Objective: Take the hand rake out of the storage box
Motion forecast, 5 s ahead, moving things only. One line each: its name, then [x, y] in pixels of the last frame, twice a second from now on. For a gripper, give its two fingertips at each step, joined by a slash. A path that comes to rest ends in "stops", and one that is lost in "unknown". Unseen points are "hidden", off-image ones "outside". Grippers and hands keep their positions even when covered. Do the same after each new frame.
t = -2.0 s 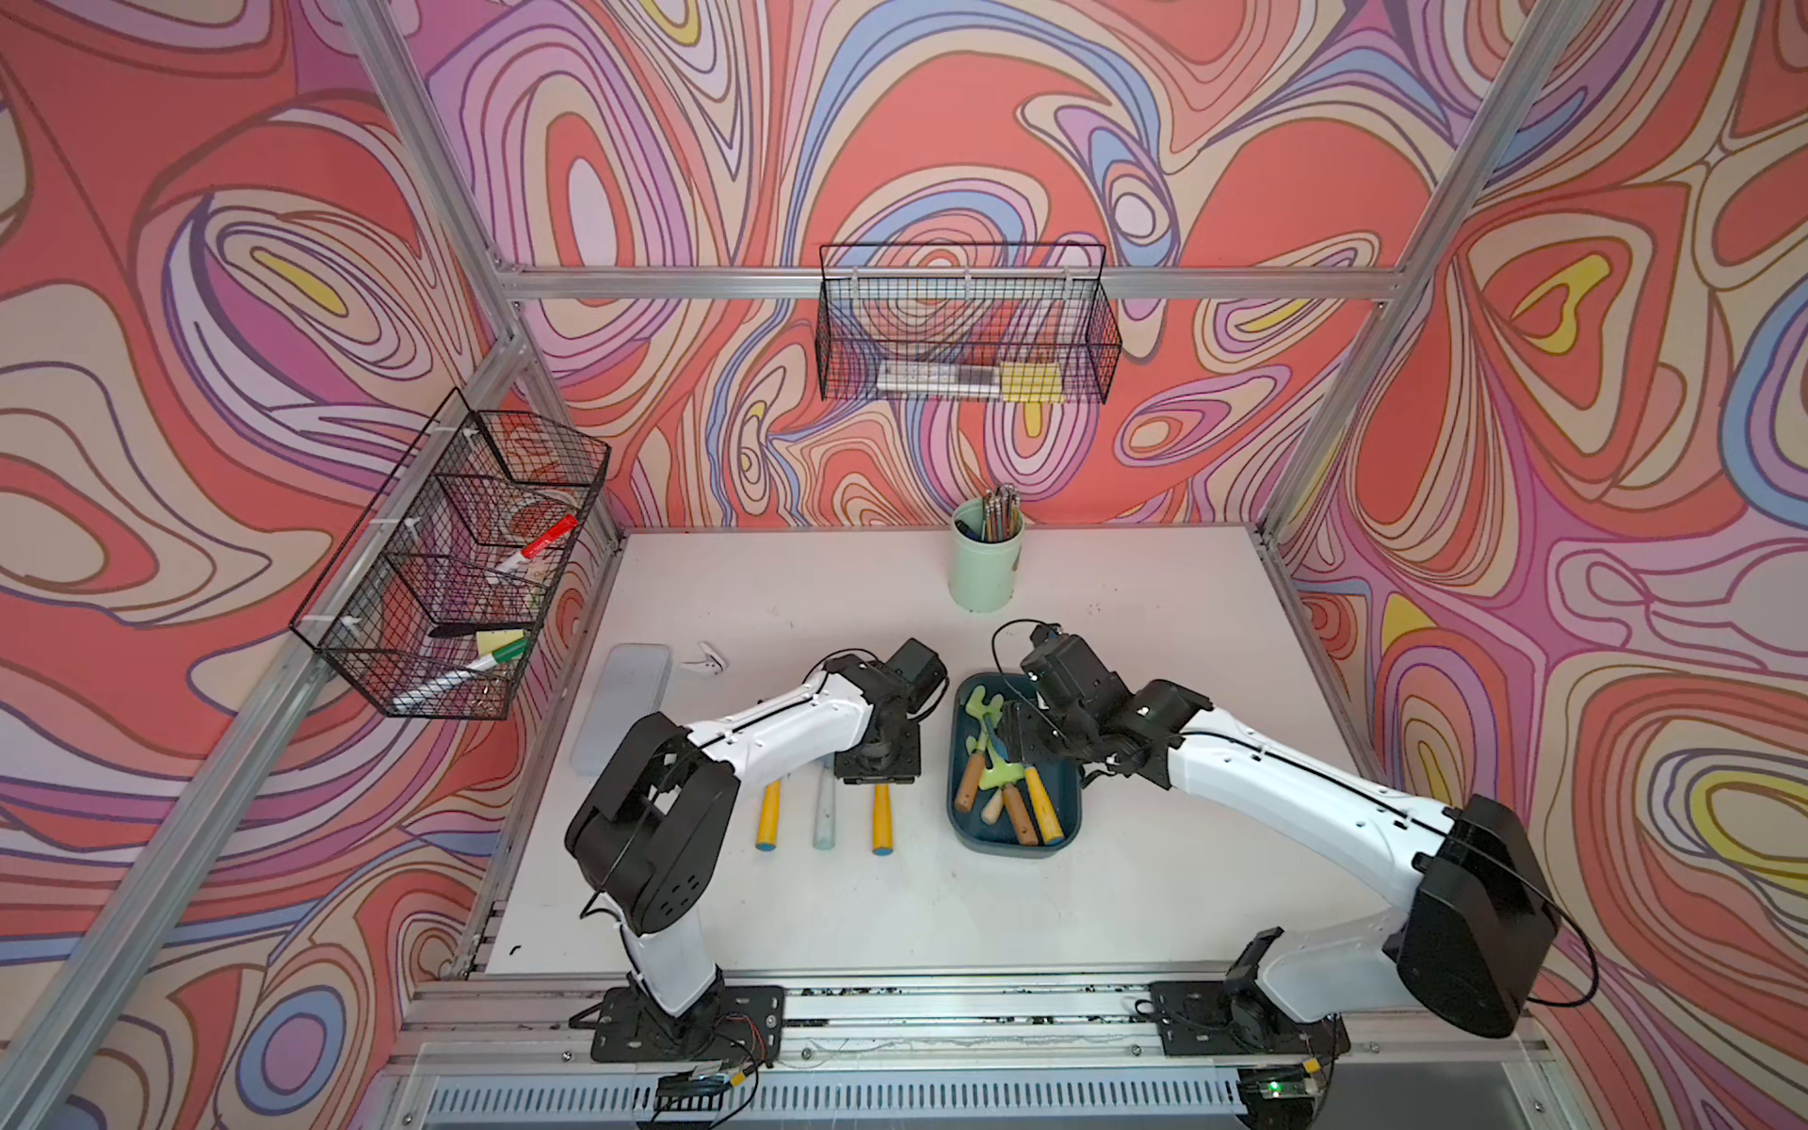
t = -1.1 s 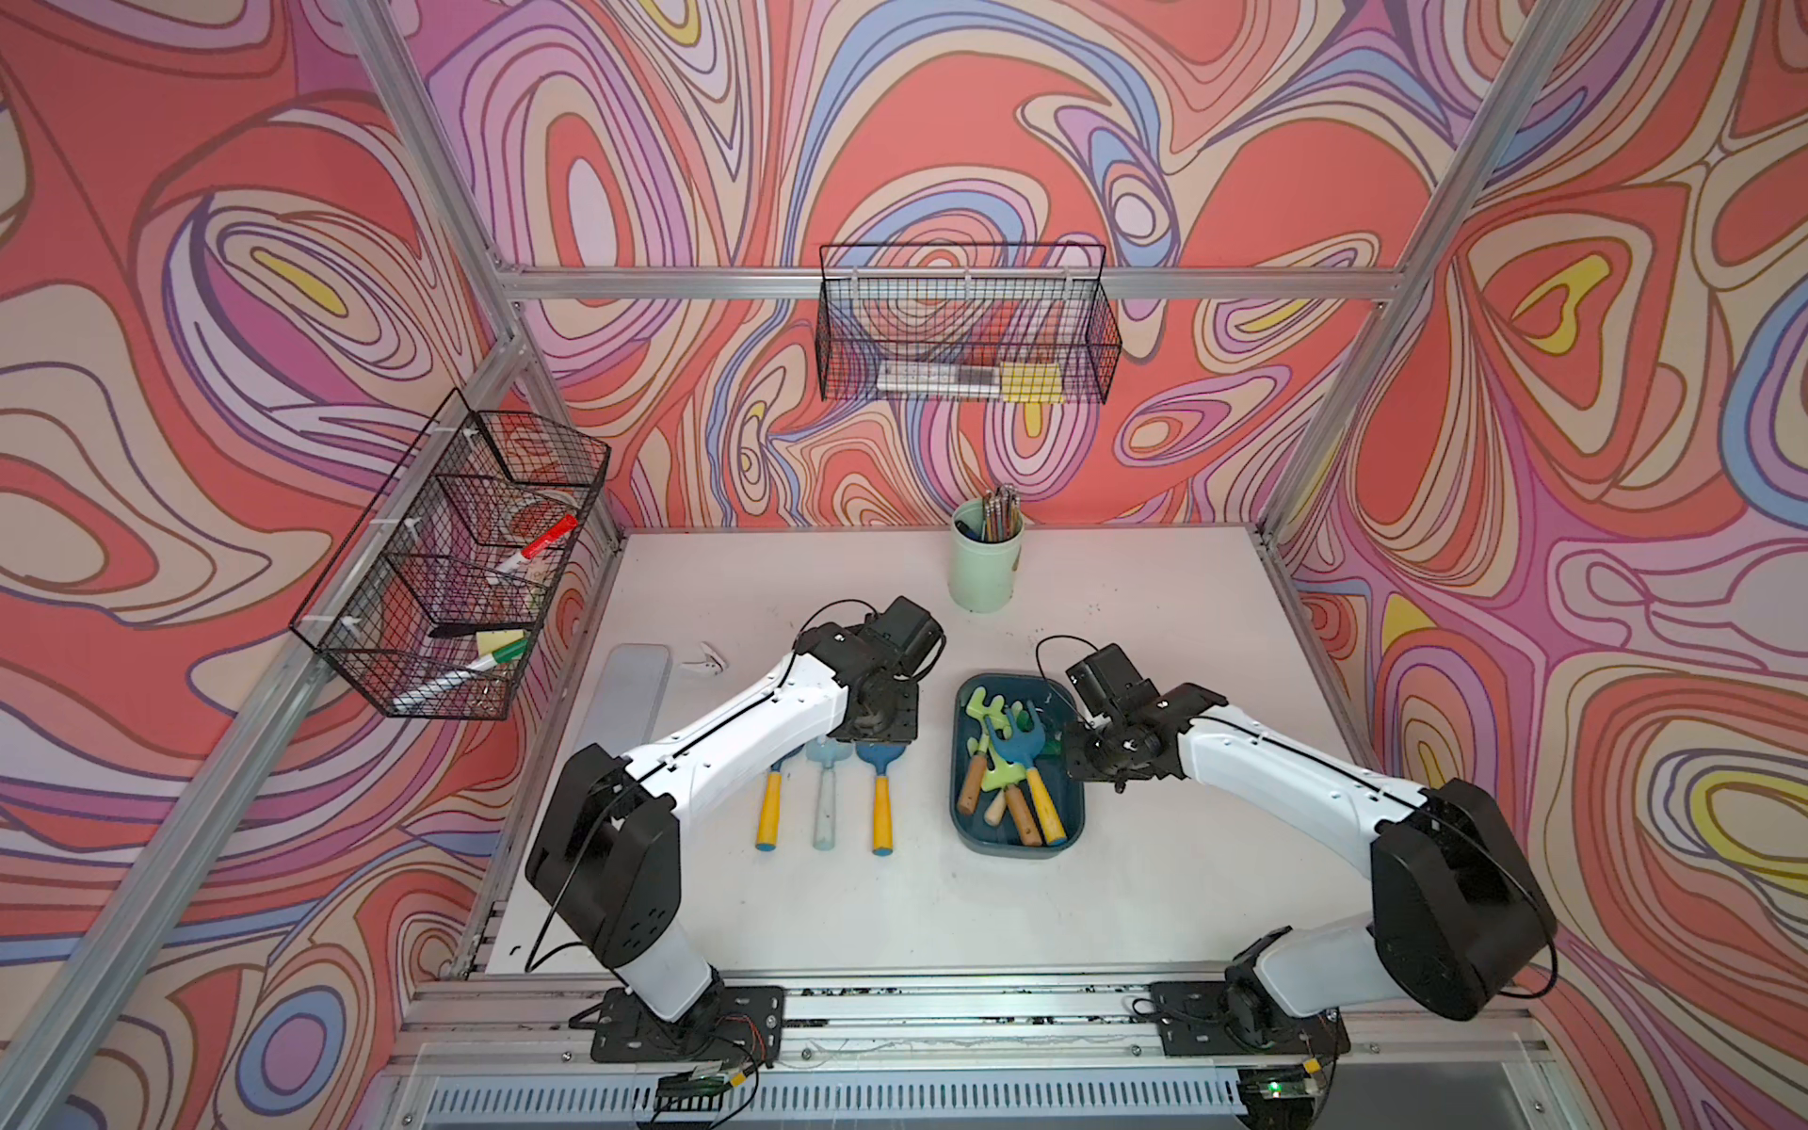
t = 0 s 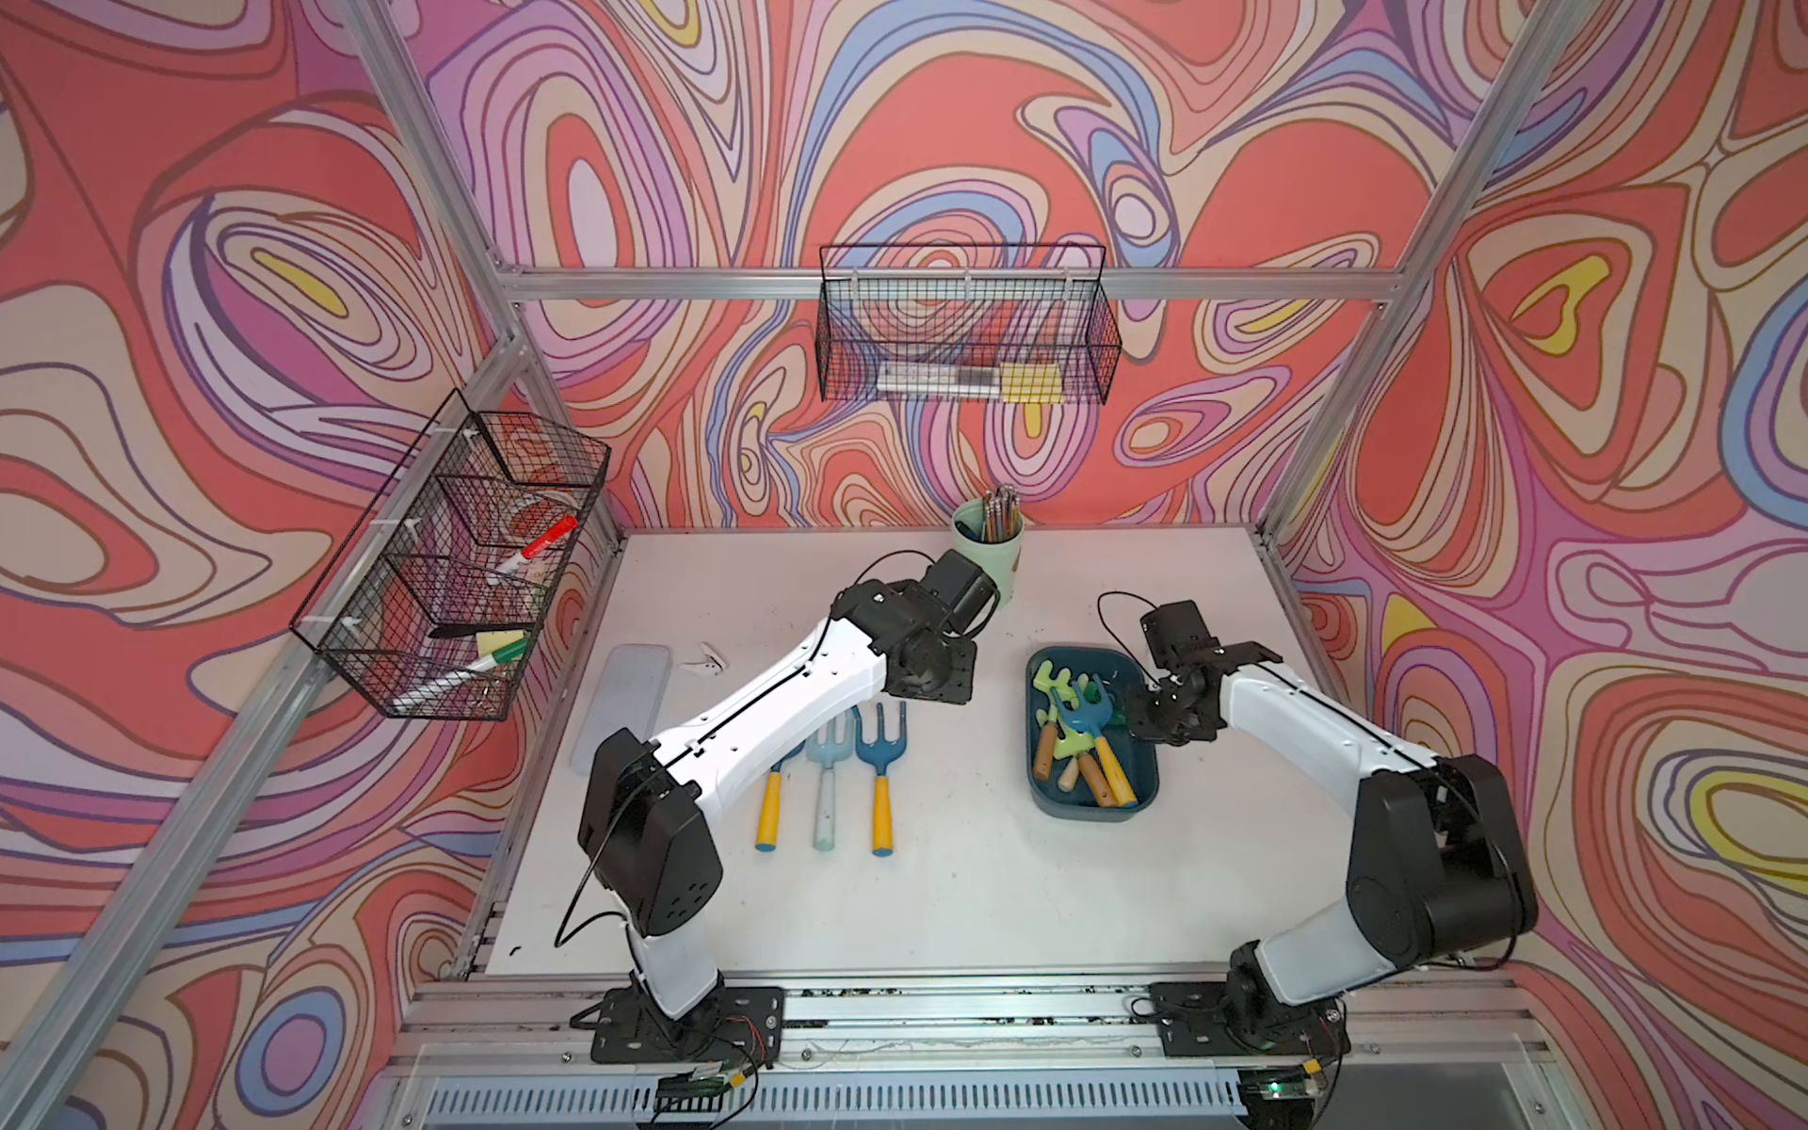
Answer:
dark teal storage box: [1090, 732] [1127, 723] stops
blue hand fork with yellow handle: [1105, 743] [1138, 734] [1138, 734] [1138, 734] [1138, 734] [1130, 732] [1130, 732] [1122, 726] [1127, 694] [1069, 642] [1035, 634]
left gripper: [921, 701]/[952, 703] [963, 695]/[994, 698] [1062, 729]/[1090, 734] [935, 715]/[966, 715] [927, 709]/[958, 709] [924, 715]/[955, 715] [924, 715]/[955, 715] [921, 715]/[952, 715] [990, 717]/[1005, 699] [1015, 725]/[1038, 698] [1019, 705]/[1042, 681]
right gripper: [1141, 723]/[1158, 723] [1178, 706]/[1195, 706] [1167, 678]/[1184, 692] [1130, 720]/[1161, 723] [1124, 734]/[1155, 734] [1124, 723]/[1155, 723] [1119, 720]/[1147, 720] [1113, 720]/[1134, 720] [1118, 691]/[1138, 691] [1058, 629]/[1072, 644] [1023, 620]/[1038, 634]

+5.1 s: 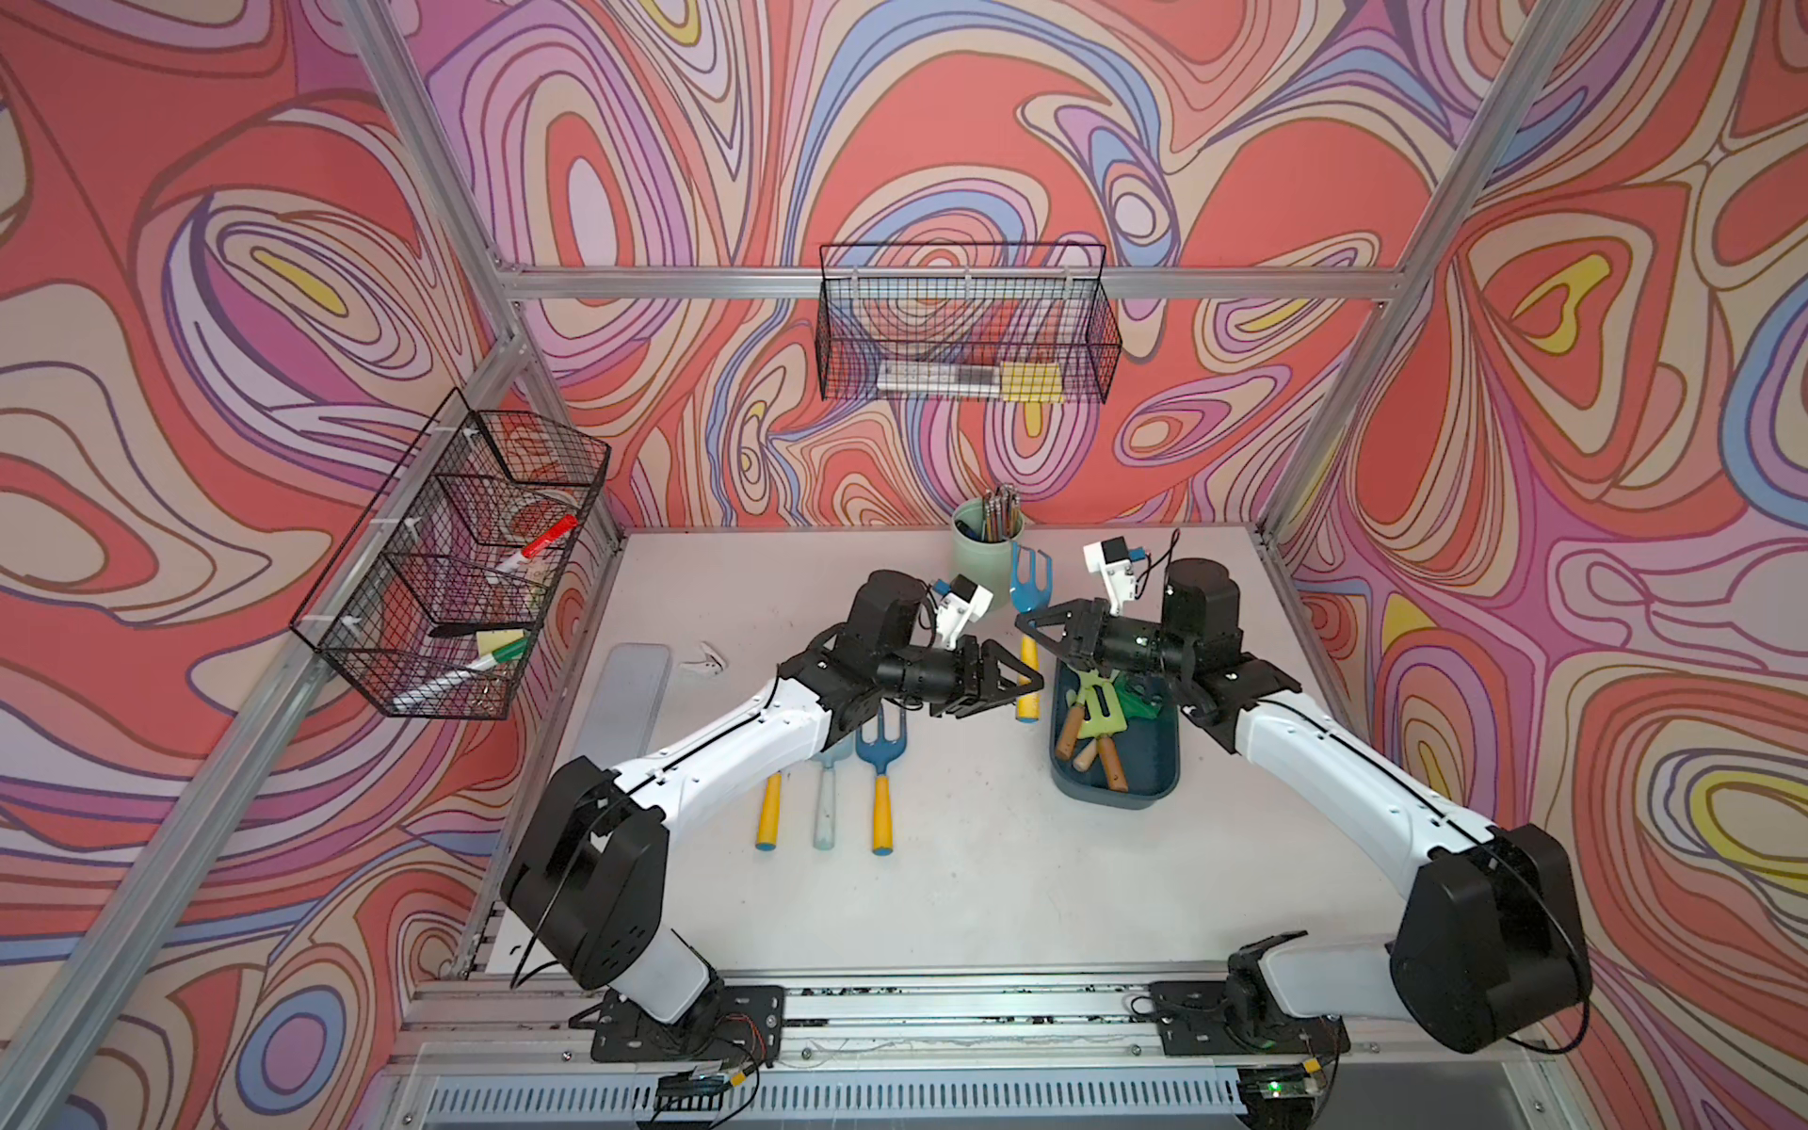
blue hand fork with yellow handle: [1028, 633] [1017, 635] [982, 647] [941, 658] [941, 655] [942, 658] [943, 664] [941, 671] [939, 678] stops
left gripper: [1020, 701]/[1042, 678] [1014, 706]/[1032, 689] [979, 714]/[994, 703] [932, 720]/[949, 715] [929, 718]/[946, 715] [929, 720]/[946, 717] [927, 726]/[944, 724] [921, 732]/[939, 732] [915, 738]/[934, 740] stops
right gripper: [1017, 619]/[1031, 633] [1008, 616]/[1027, 640] [1001, 612]/[1023, 642] [992, 605]/[1016, 639] [979, 620]/[997, 650] [970, 620]/[988, 648] [965, 624]/[982, 651] [962, 629]/[979, 653] [959, 634]/[976, 655] stops

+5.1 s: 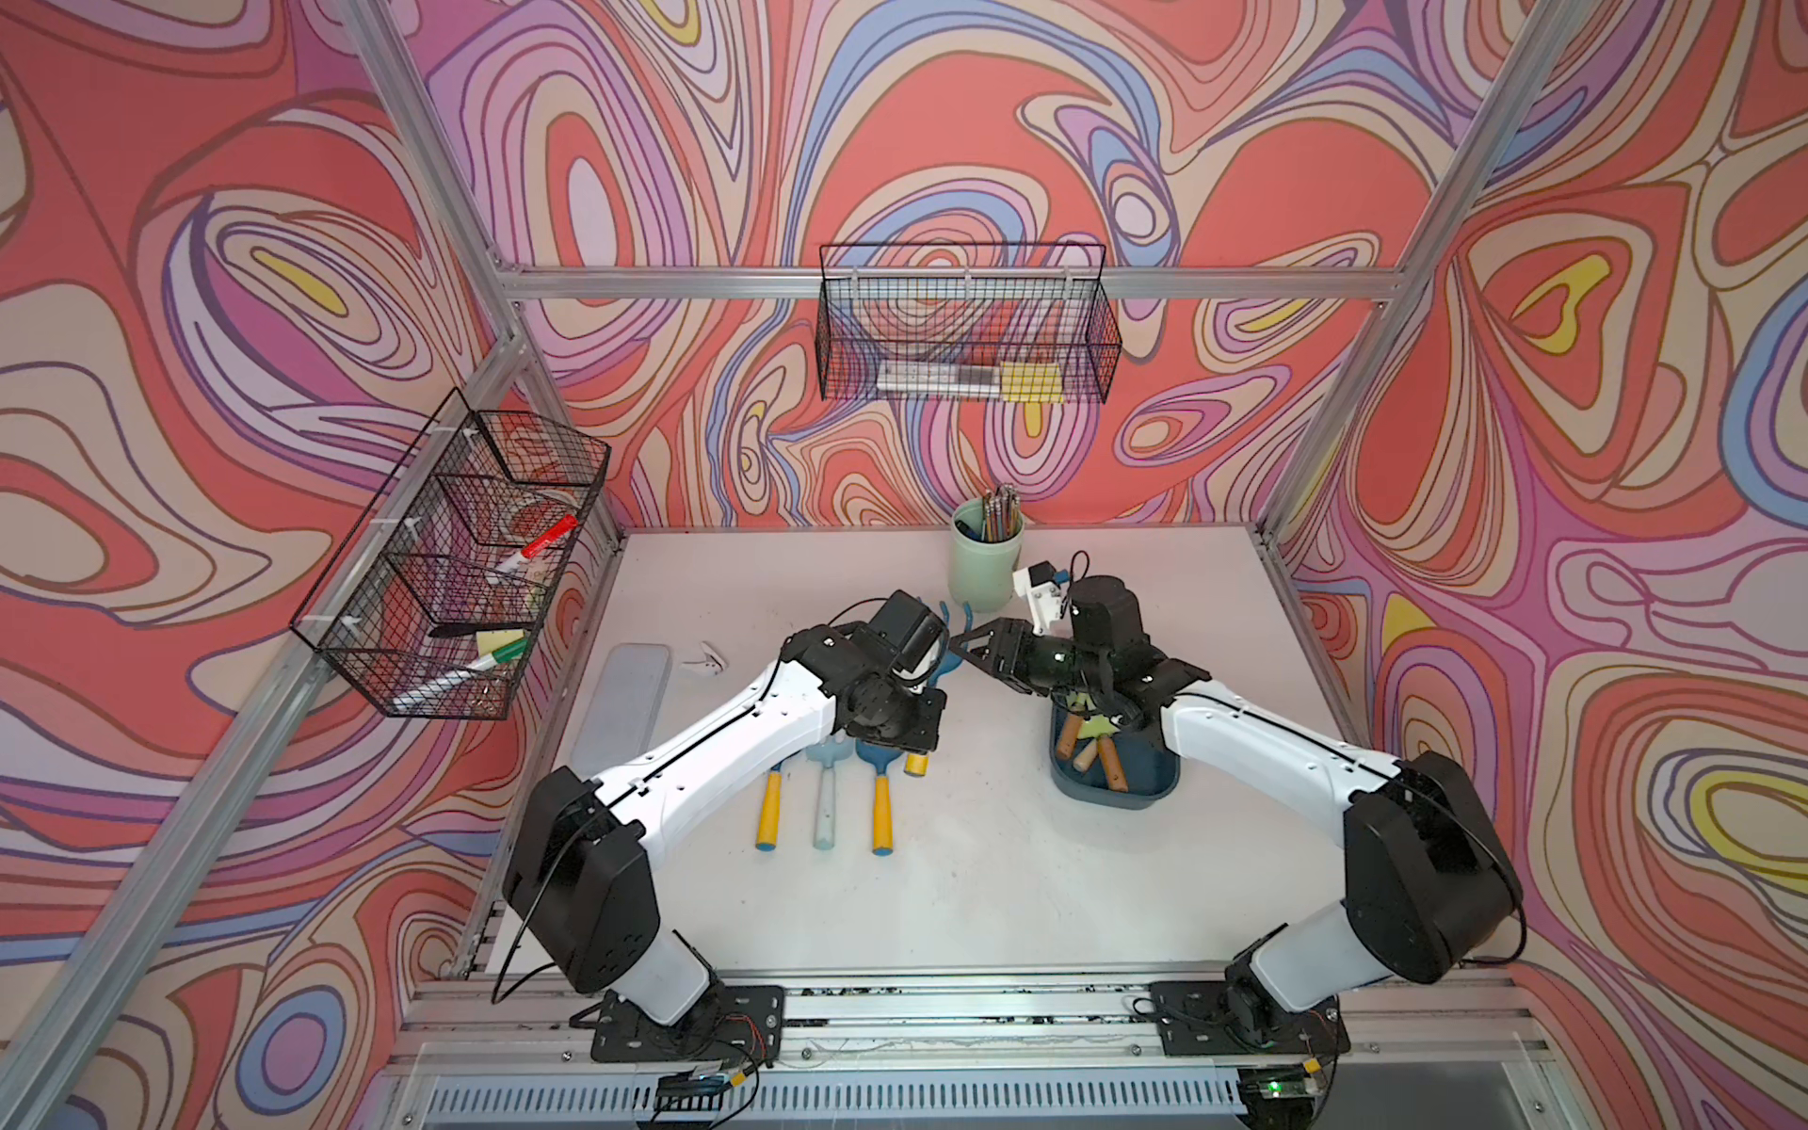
blue hand fork with yellow handle: [938, 686] [932, 751] [927, 764] [927, 767] stops
left gripper: [910, 740]/[929, 743] [921, 799]/[941, 799] [916, 811]/[936, 811] [919, 812]/[939, 812] [923, 819]/[942, 819] [929, 816]/[949, 816] [928, 817]/[951, 817] [923, 819]/[955, 819] [931, 779]/[963, 779] [999, 732]/[1028, 739] [990, 731]/[1019, 739]
right gripper: [949, 638]/[977, 664] [1042, 610]/[1065, 647] [1042, 624]/[1065, 658] [1041, 627]/[1065, 661] [1037, 627]/[1062, 661] [1037, 628]/[1062, 661] [1037, 631]/[1062, 663] [1037, 635]/[1064, 668] [1072, 673]/[1098, 693] [1114, 701]/[1140, 713] [1101, 717]/[1129, 724]

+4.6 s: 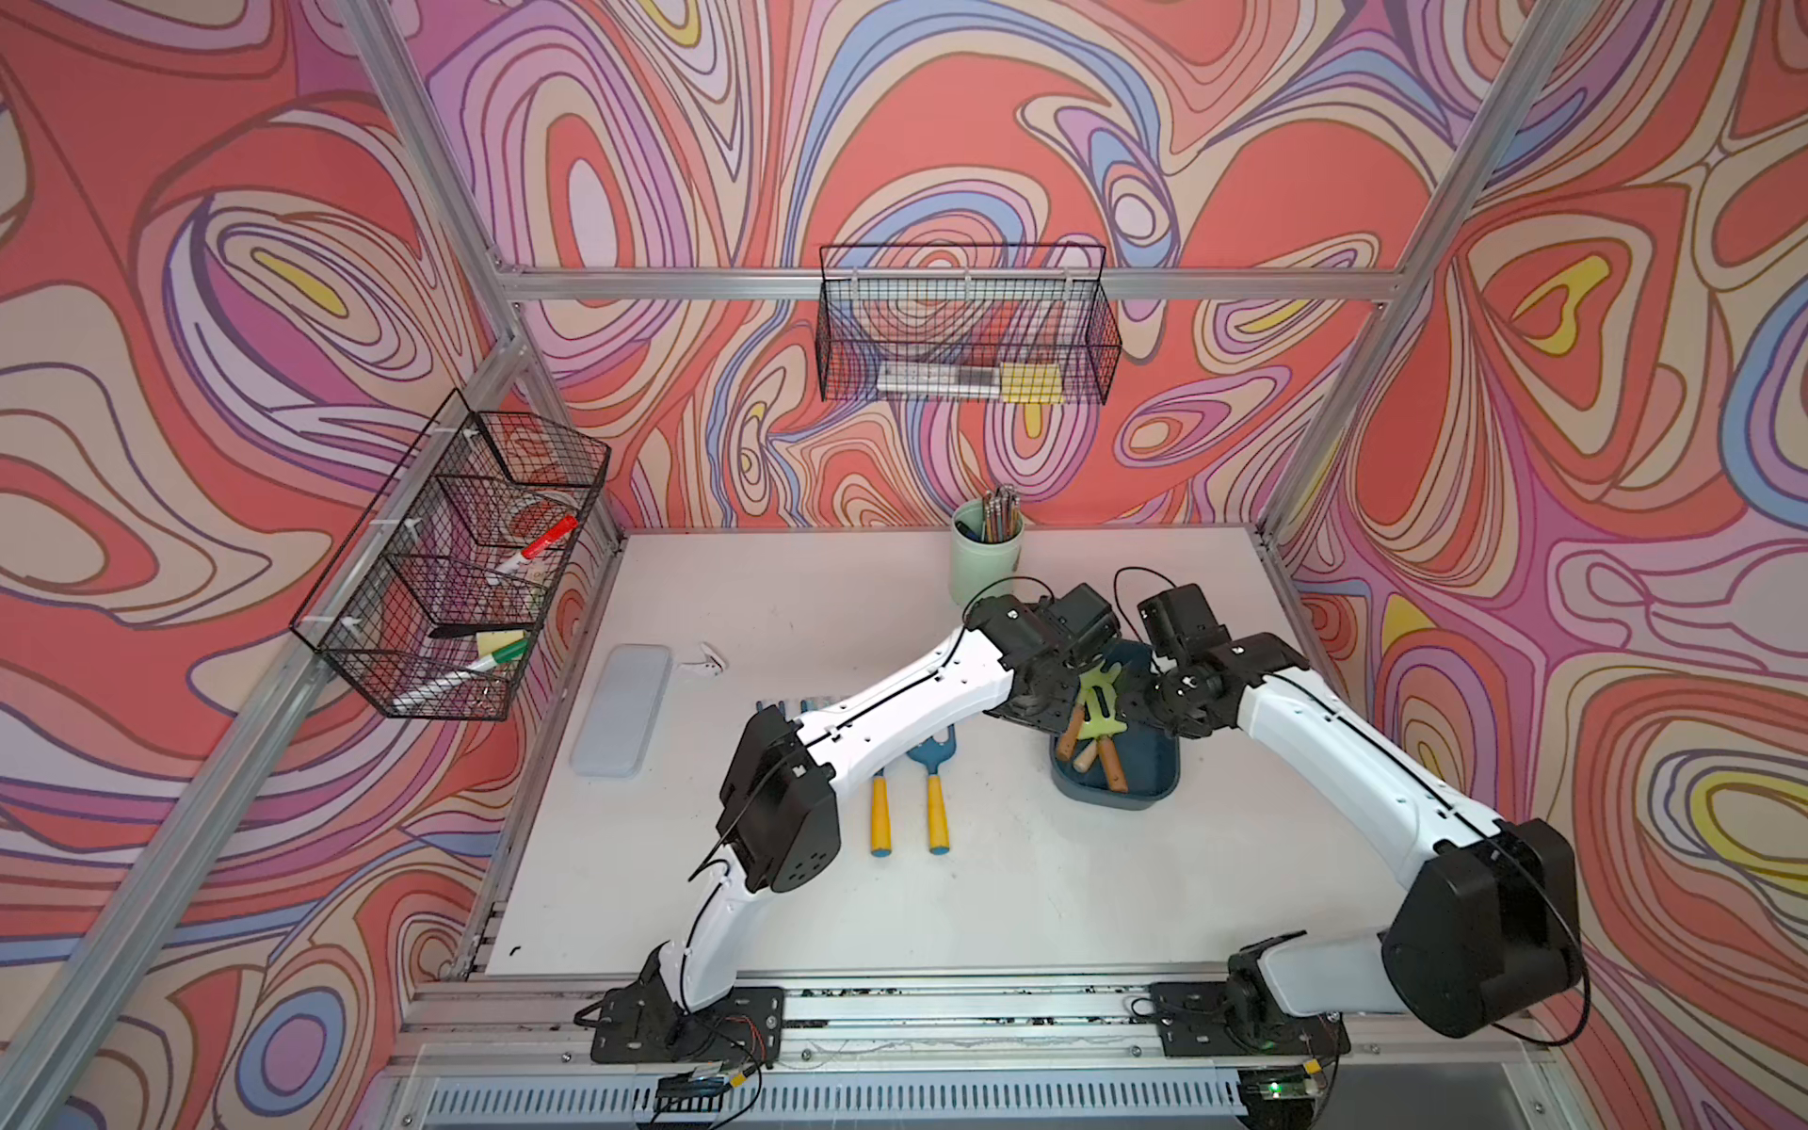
left gripper: [1020, 726]/[1048, 734] [983, 732]/[1011, 740] [931, 725]/[960, 729] [879, 718]/[910, 718] [865, 718]/[896, 718] [850, 722]/[881, 722] [848, 723]/[879, 723] [841, 726]/[872, 726] stops
right gripper: [1122, 703]/[1147, 715] [1096, 720]/[1124, 726] [1086, 727]/[1114, 736] [1076, 734]/[1105, 746] [1077, 728]/[1103, 737] [1093, 701]/[1118, 710] [1075, 710]/[1102, 718] [1057, 722]/[1087, 730] [1059, 727]/[1083, 733] [1069, 721]/[1090, 725] [1049, 716]/[1069, 718]

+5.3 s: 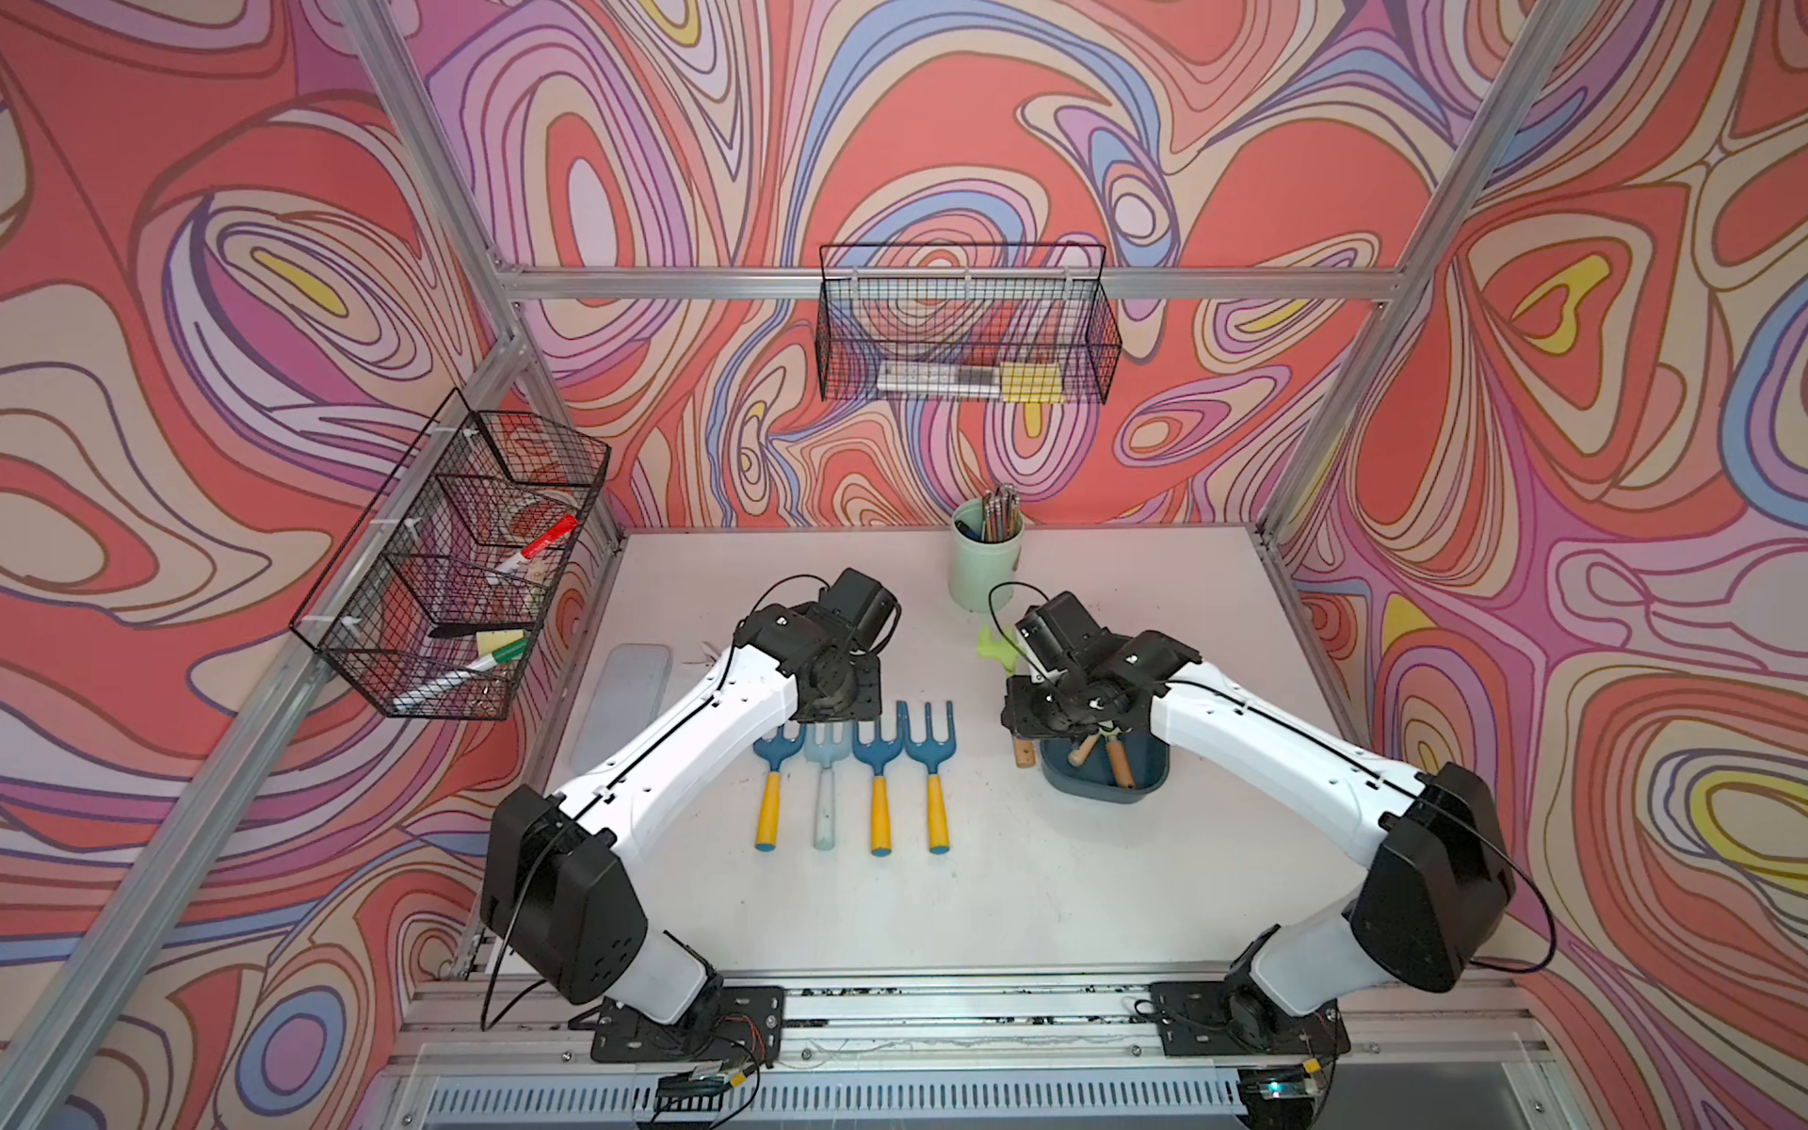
dark teal storage box: [1105, 715] [1105, 715] [1105, 715] [1105, 715] [1105, 715] [1105, 715] [1105, 715] [1105, 715] [1112, 715] [1147, 720] [1174, 723]
lime hand rake with wooden handle: [1011, 695] [996, 773] stops
lime hand fork with wooden handle: [1107, 732] [1107, 732] [1107, 732] [1107, 732] [1107, 732] [1107, 732] [1107, 732] [1108, 731] [1116, 730] [1161, 733] [1151, 733]
dark green tool with pale wooden handle: [1107, 720] [1107, 720] [1107, 720] [1107, 720] [1107, 720] [1107, 720] [1107, 720] [1108, 720] [1114, 715] [1148, 707] [1175, 709]
right gripper: [1009, 718]/[1028, 718] [996, 788]/[1016, 788] [988, 785]/[1009, 785] [981, 781]/[1010, 783] [988, 767]/[1019, 769] [1110, 715]/[1139, 721] [1107, 727]/[1138, 730] [1105, 734]/[1132, 734] [1113, 735]/[1132, 735] [1153, 734]/[1172, 734] [1143, 732]/[1163, 732]

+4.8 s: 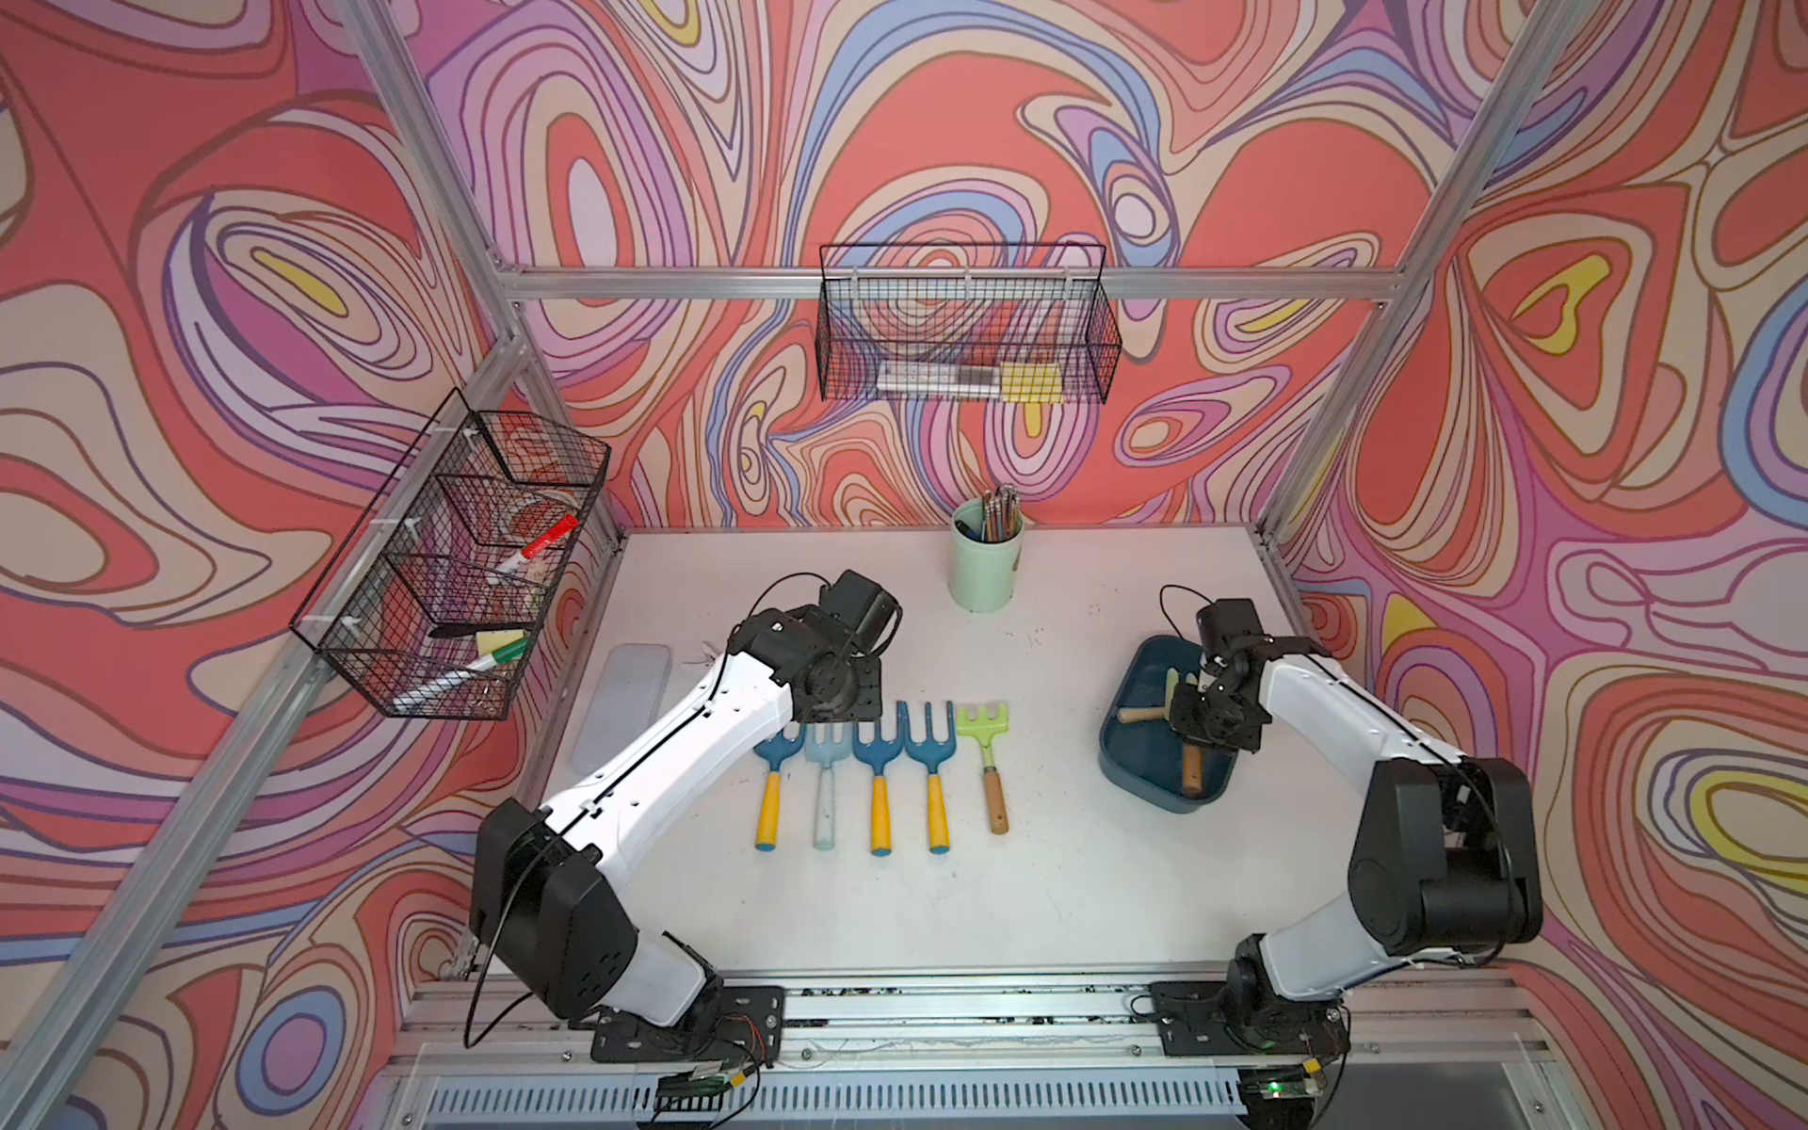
lime hand fork with wooden handle: [1186, 732] [1098, 735] [1048, 783] [1068, 794] [1068, 794] [1056, 782] [1044, 770] stops
right gripper: [1178, 729]/[1198, 729] [1092, 737]/[1111, 736] [1037, 771]/[1057, 768] [1053, 792]/[1079, 789] [1071, 828]/[1096, 823] [1057, 816]/[1081, 812] [1042, 804]/[1065, 801] [1038, 803]/[1066, 800] [1036, 764]/[1067, 768] [1131, 716]/[1160, 727] [1164, 716]/[1192, 725]

